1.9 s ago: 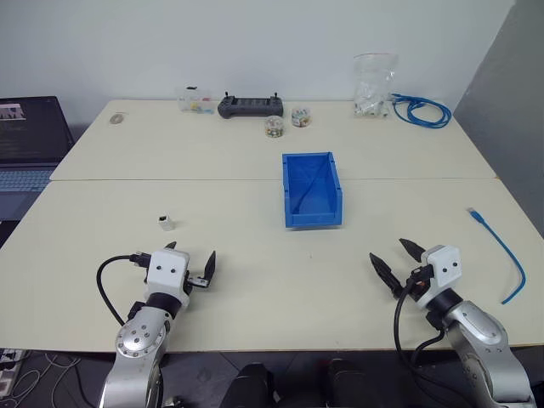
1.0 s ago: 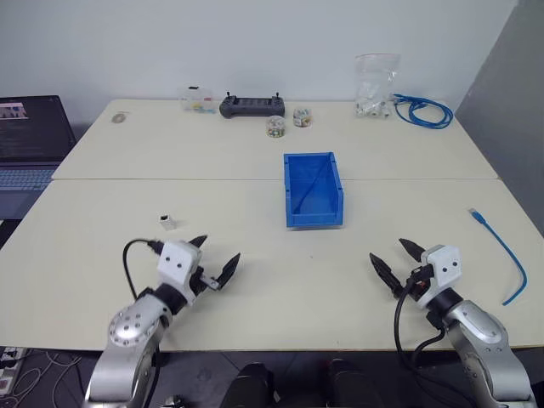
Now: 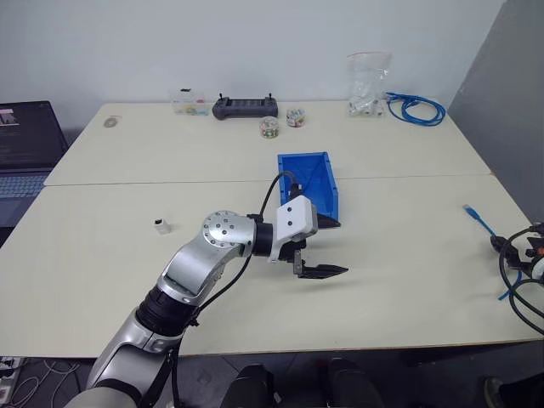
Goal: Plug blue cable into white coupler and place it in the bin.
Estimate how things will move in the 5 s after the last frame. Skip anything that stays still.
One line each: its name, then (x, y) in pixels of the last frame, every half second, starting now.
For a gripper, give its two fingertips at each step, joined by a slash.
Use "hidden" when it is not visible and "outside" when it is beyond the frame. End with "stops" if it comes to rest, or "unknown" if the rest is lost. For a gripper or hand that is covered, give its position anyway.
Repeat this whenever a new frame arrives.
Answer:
short blue network cable: (510, 254) (505, 251) (501, 247) (440, 256) (356, 255) (324, 260) (320, 261) (320, 261) (320, 261) (324, 257) (348, 238)
left gripper: (342, 224)/(348, 269) (347, 223)/(354, 269) (348, 222)/(355, 268) (284, 230)/(297, 268) (230, 252)/(247, 285) (217, 251)/(234, 283) (232, 251)/(245, 285) (254, 244)/(263, 280) (260, 258)/(263, 273) (263, 261)/(265, 268) (280, 253)/(283, 261)
right gripper: (491, 239)/(513, 235) (493, 253)/(505, 250) (498, 249)/(501, 247) (444, 258)/(446, 255) (355, 254)/(356, 251) (321, 261)/(322, 252) (314, 271)/(316, 241) (326, 293)/(330, 257) (328, 288)/(334, 252) (330, 290)/(337, 253) (326, 281)/(337, 245)

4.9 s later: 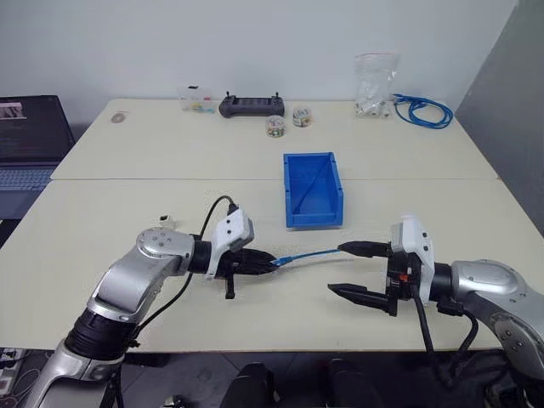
short blue network cable: (340, 250) (381, 191) (384, 182) (387, 173) (388, 162) (400, 166) (394, 176) (390, 184) stops
left gripper: (276, 258)/(279, 267) (296, 229)/(298, 238) (301, 226)/(302, 234) (305, 224)/(306, 230) (307, 227)/(309, 232) (312, 228)/(314, 235) (286, 220)/(300, 246) (192, 233)/(230, 243) (148, 227)/(194, 229) (144, 221)/(188, 220) (153, 222)/(180, 221)
right gripper: (327, 286)/(337, 247) (321, 263)/(333, 238) (305, 241)/(317, 222) (292, 222)/(303, 211) (299, 217)/(303, 213) (301, 224)/(304, 220) (306, 229)/(309, 225) (312, 231)/(315, 226) stops

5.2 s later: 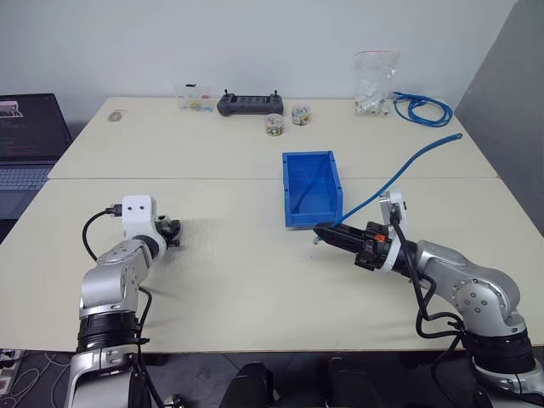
short blue network cable: (387, 185) (388, 193) (382, 220) (350, 225) (306, 221) (287, 228) (278, 230) (274, 234) (269, 236) (265, 237) (264, 238)
white coupler: (164, 223) (179, 225) (243, 253) (271, 265) (270, 265) (268, 265) (267, 266) (267, 269) (266, 270) hidden hidden
left gripper: (159, 223)/(173, 222) (173, 225)/(188, 227) (245, 251)/(251, 260) (277, 261)/(278, 275) (277, 262)/(278, 276) (276, 262)/(277, 276) (275, 262)/(276, 276) (275, 263)/(276, 277) (275, 264)/(276, 277) (274, 265)/(276, 279) (273, 268)/(275, 282)
right gripper: (313, 229)/(315, 224) (320, 235)/(323, 230) (322, 258)/(325, 252) (301, 260)/(304, 253) (272, 251)/(274, 244) (264, 257)/(266, 250) (257, 259)/(259, 252) (252, 262)/(254, 255) (249, 264)/(251, 258) stops

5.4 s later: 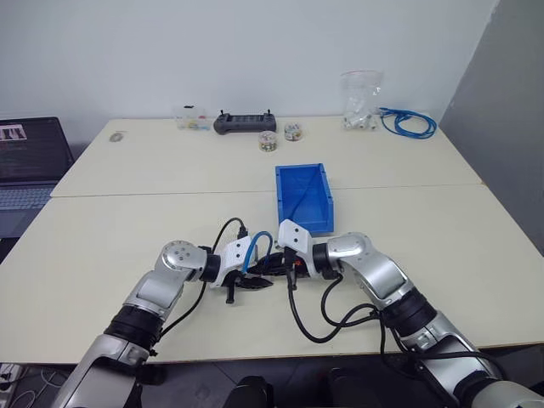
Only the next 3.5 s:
short blue network cable: (264, 238) (259, 243) (259, 243) (275, 239) (342, 150) (312, 140) (348, 164) (384, 198)
white coupler: hidden hidden hidden (265, 278) (296, 204) (303, 210) (312, 212) (314, 212)
left gripper: (272, 270)/(274, 284) (269, 274)/(271, 287) (269, 275)/(271, 288) (255, 264)/(263, 297) (251, 210)/(269, 241) (262, 195)/(283, 226) (252, 189)/(275, 215) (243, 190)/(266, 214)
right gripper: (247, 270)/(250, 264) (243, 275)/(246, 269) (243, 275)/(246, 269) (259, 271)/(262, 263) (299, 190)/(301, 184) (297, 173)/(304, 167) (350, 155)/(371, 144) (381, 168)/(405, 152)

